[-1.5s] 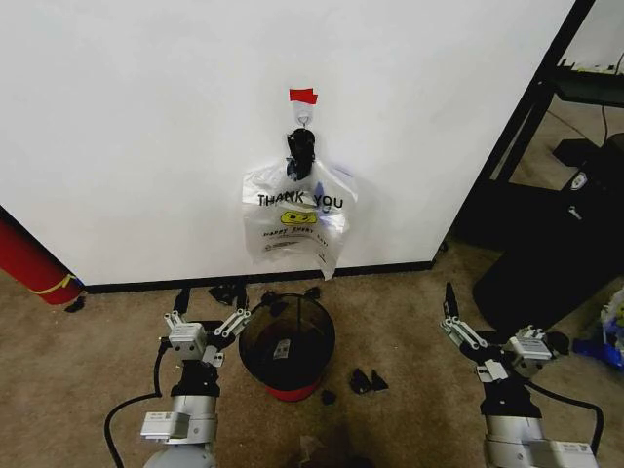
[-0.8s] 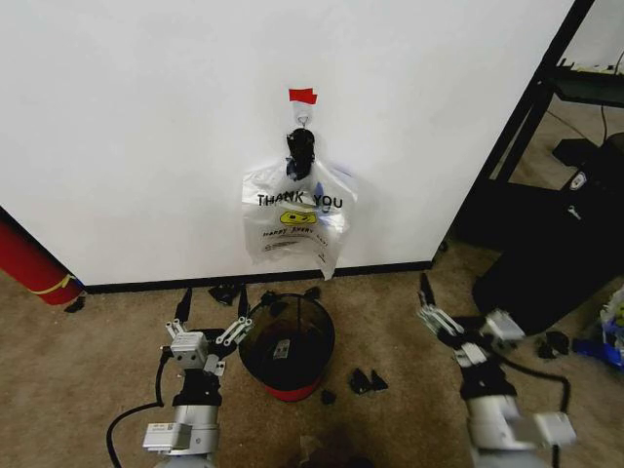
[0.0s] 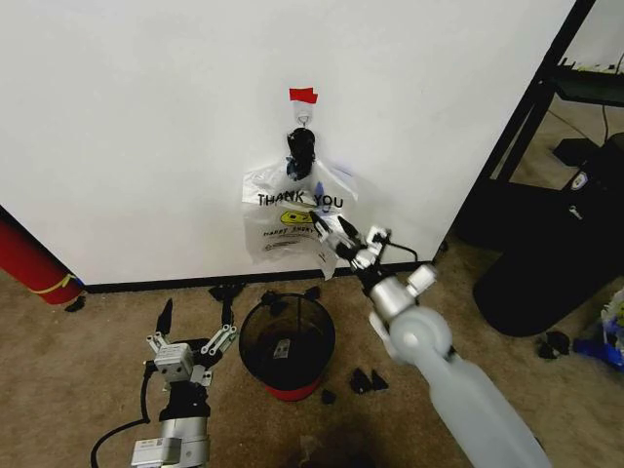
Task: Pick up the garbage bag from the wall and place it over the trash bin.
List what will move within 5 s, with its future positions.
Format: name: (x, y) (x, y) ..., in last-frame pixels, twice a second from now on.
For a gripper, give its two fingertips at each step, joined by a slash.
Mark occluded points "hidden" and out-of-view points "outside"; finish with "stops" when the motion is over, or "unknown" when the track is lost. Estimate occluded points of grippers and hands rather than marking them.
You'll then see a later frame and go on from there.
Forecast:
translucent plastic bag with blue handles: (299, 214) (299, 214) (299, 214) (299, 214) (299, 214) (296, 212) (298, 213) (299, 214) (300, 215) (301, 216) (316, 222)
robot's left gripper: (172, 301)/(224, 295) (175, 306)/(226, 299) (180, 304)/(229, 298) (176, 303)/(225, 296) (177, 303)/(226, 296) (176, 304)/(225, 296) (177, 303)/(226, 296) (179, 303)/(228, 296) (184, 302)/(232, 295) (190, 302)/(238, 296) (194, 299)/(241, 293)
robot's right gripper: (336, 218)/(313, 214) (315, 192)/(294, 182) (300, 184)/(280, 172) (302, 180)/(282, 167) (300, 169)/(282, 158) (293, 164)/(286, 160) (294, 165)/(294, 165) (298, 175)/(298, 175) (301, 190)/(301, 190) (308, 220)/(308, 220) (324, 241)/(324, 241)

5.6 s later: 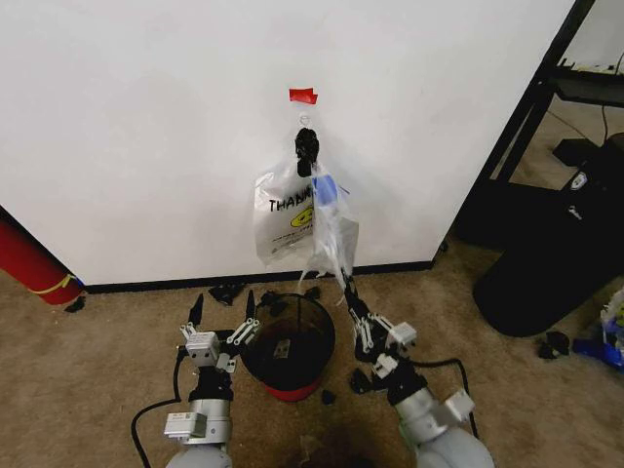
translucent plastic bag with blue handles: (331, 232) (337, 256) (340, 265) (333, 254) (326, 242) (320, 233) (316, 227) stops
robot's left gripper: (203, 296)/(249, 292) (203, 294)/(249, 290) (202, 296)/(248, 292) (208, 298)/(253, 294) (211, 295)/(255, 292) (228, 268)/(272, 267) (286, 237)/(329, 253) (311, 238)/(347, 251) (306, 246)/(326, 255) (309, 251)/(309, 251) (299, 232)/(299, 232)
robot's right gripper: (347, 296)/(347, 296) (357, 336)/(356, 336) (371, 353)/(371, 353) (402, 373)/(402, 373) (385, 343)/(385, 343) (356, 284)/(356, 284) (349, 280)/(349, 280) (352, 280)/(352, 280) (356, 277)/(356, 277) (357, 275)/(357, 275) (361, 271)/(361, 271)

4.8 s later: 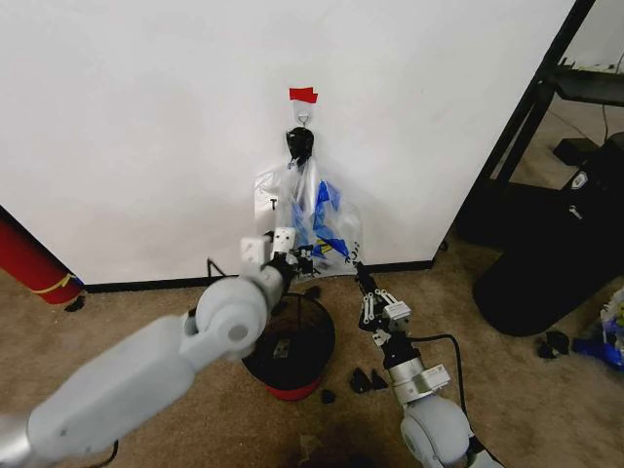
robot's left gripper: (310, 245)/(310, 245) (290, 225)/(290, 225) (300, 233)/(300, 233) (305, 236)/(305, 236) (307, 238)/(307, 238) (307, 237)/(307, 237) (308, 243)/(309, 243) stops
robot's right gripper: (360, 272)/(360, 272) (362, 274)/(361, 274) (387, 280)/(375, 284) (416, 220)/(382, 244) (366, 216)/(339, 249) (363, 215)/(337, 247) (408, 179)/(373, 203) (353, 215)/(330, 248) (334, 221)/(317, 255) (320, 227)/(312, 242) (321, 231)/(321, 231)

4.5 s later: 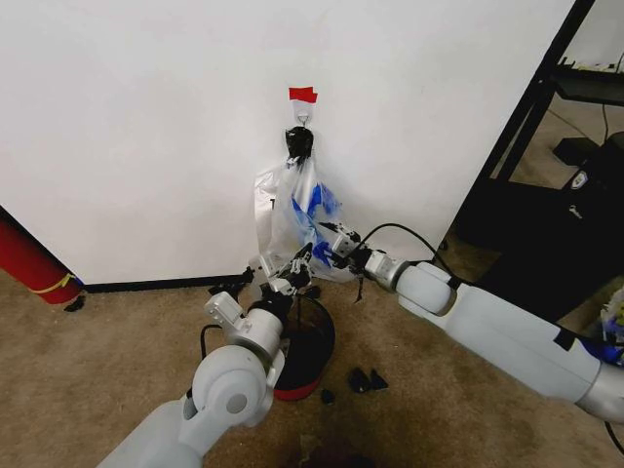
translucent plastic bag with blue handles: (308, 227) (318, 229) (328, 231) (335, 232) (333, 231) (331, 230) (331, 231) (331, 230) (331, 228) (326, 228) (319, 227)
robot's left gripper: (310, 246)/(310, 246) (308, 246)/(308, 246) (292, 242)/(292, 242) (281, 235)/(287, 233) (276, 227)/(305, 229) (282, 226)/(320, 242) (310, 229)/(340, 254) (312, 236)/(329, 249) (307, 243)/(316, 250) (307, 246)/(307, 246) (283, 212)/(283, 212)
robot's right gripper: (320, 227)/(312, 242) (321, 231)/(321, 231) (347, 205)/(347, 205) (365, 206)/(365, 206) (364, 199)/(364, 199) (353, 201)/(353, 201) (351, 204)/(351, 204) (356, 199)/(356, 199) (355, 198)/(355, 198) (357, 199)/(356, 199) (383, 205)/(383, 205)

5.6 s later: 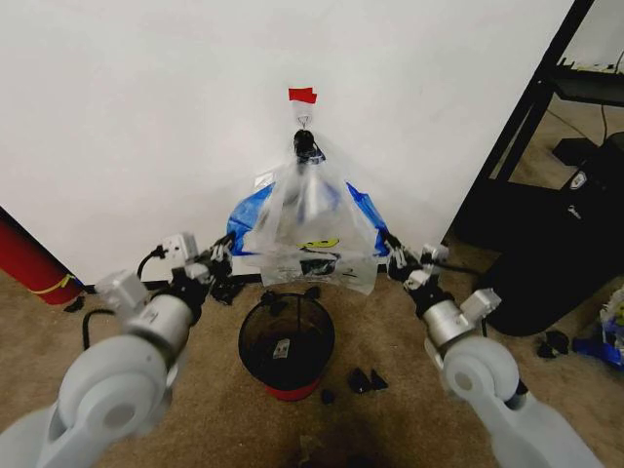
translucent plastic bag with blue handles: (309, 229) (308, 247) (309, 264) (302, 234) (295, 246) (300, 292) (294, 300) (287, 308) (280, 316) (276, 320) (282, 335)
robot's left gripper: (232, 234)/(232, 234) (229, 265)/(229, 265) (221, 241)/(221, 241) (191, 207)/(191, 207) (182, 188)/(182, 188) (209, 234)/(209, 234) (225, 234)/(225, 234) (235, 275)/(235, 275) (216, 310)/(216, 310) (210, 321)/(210, 321) (198, 356)/(198, 356)
robot's right gripper: (382, 233)/(382, 233) (380, 262)/(380, 262) (397, 240)/(396, 240) (396, 198)/(396, 198) (387, 216)/(387, 216) (381, 242)/(381, 242) (338, 252)/(338, 252) (333, 293)/(333, 293) (337, 314)/(337, 314) (334, 321)/(334, 321) (359, 343)/(359, 343)

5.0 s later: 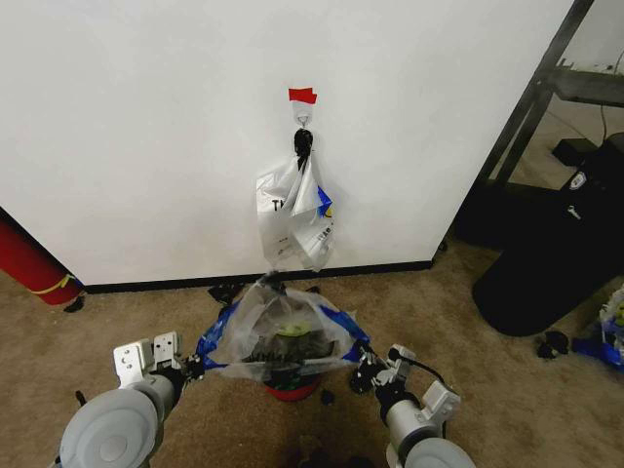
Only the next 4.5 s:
translucent plastic bag with blue handles: (282, 335) (282, 351) (283, 357) (284, 362) (287, 365) (287, 363) (290, 364) (291, 366) stops
robot's left gripper: (198, 356)/(198, 356) (201, 375)/(201, 375) (204, 387)/(204, 387) (204, 393)/(204, 393) (221, 398)/(221, 398) (220, 387)/(220, 387) (227, 381)/(230, 381) (210, 381)/(239, 382) (182, 388)/(228, 385) (184, 353)/(229, 348)
robot's right gripper: (359, 343)/(359, 343) (353, 353)/(353, 353) (351, 359)/(351, 359) (356, 367)/(356, 367) (356, 364)/(356, 364) (347, 344)/(347, 344) (353, 342)/(349, 341) (383, 351)/(360, 349) (396, 346)/(361, 351) (399, 329)/(368, 351)

